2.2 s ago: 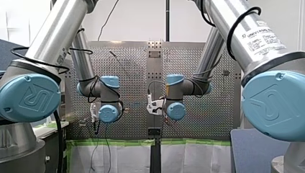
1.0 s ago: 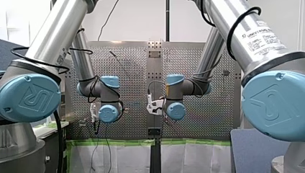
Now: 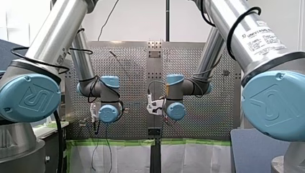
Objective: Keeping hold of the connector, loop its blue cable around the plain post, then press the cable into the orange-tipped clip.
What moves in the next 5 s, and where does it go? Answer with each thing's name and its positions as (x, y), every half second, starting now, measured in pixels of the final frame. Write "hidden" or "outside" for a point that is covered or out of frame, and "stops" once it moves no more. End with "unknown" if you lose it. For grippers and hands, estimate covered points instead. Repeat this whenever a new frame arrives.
blue cable with connector: (106, 134) (106, 134) (106, 134) (106, 134) (106, 134) (106, 134) (104, 138) (104, 139) (104, 139) (106, 135) (107, 126)
robot's left gripper: (120, 106) (120, 106) (120, 106) (120, 106) (120, 106) (120, 105) (118, 113) (118, 113) (118, 113) (121, 109) (117, 97)
robot's right gripper: (163, 102) (164, 102) (164, 102) (164, 102) (164, 102) (163, 102) (164, 113) (165, 118) (165, 118) (167, 112) (162, 93)

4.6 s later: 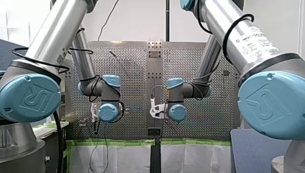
blue cable with connector: (106, 133) (107, 124) (109, 113) (105, 102) (101, 91) (99, 91) (97, 91) (97, 97) (102, 102) (105, 106) (105, 106)
robot's left gripper: (121, 107) (117, 94) (115, 76) (111, 56) (103, 33) (98, 25) (95, 37) (98, 52) (104, 63) (104, 67) (106, 75)
robot's right gripper: (166, 108) (161, 89) (159, 70) (158, 49) (156, 45) (153, 45) (152, 47) (152, 52) (152, 61) (150, 74) (149, 83)

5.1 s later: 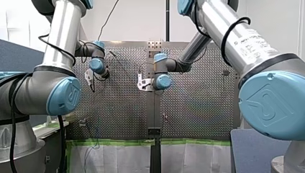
blue cable with connector: (104, 105) (107, 103) (106, 102) (108, 101) (111, 99) (114, 98) (114, 97) (114, 96) stops
robot's right gripper: (149, 87) (152, 104) (154, 119) (158, 132) (162, 149) (170, 165) (175, 160) (176, 146) (176, 132) (179, 119) (182, 110)

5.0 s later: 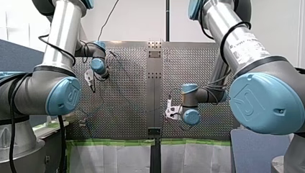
robot's left gripper: (106, 76) (106, 76) (105, 76) (104, 76) (98, 79) (99, 74) (99, 72) (100, 69) (98, 63) (98, 43) (107, 37)
robot's right gripper: (182, 110) (183, 118) (185, 124) (186, 130) (186, 131) stops

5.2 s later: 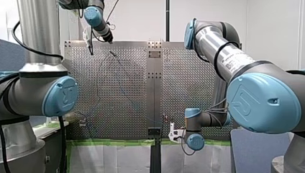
robot's left gripper: (110, 39) (116, 36) (112, 44) (111, 45) (109, 45) (106, 45) (106, 45) (112, 44) (122, 47) (131, 56) (122, 62)

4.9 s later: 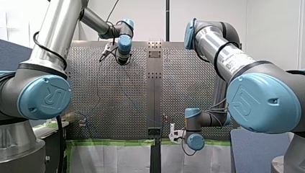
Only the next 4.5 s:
robot's left gripper: (123, 62) (122, 64) (120, 71) (118, 75) (117, 83) (120, 90) (124, 99) (128, 102) (129, 109) (131, 111)

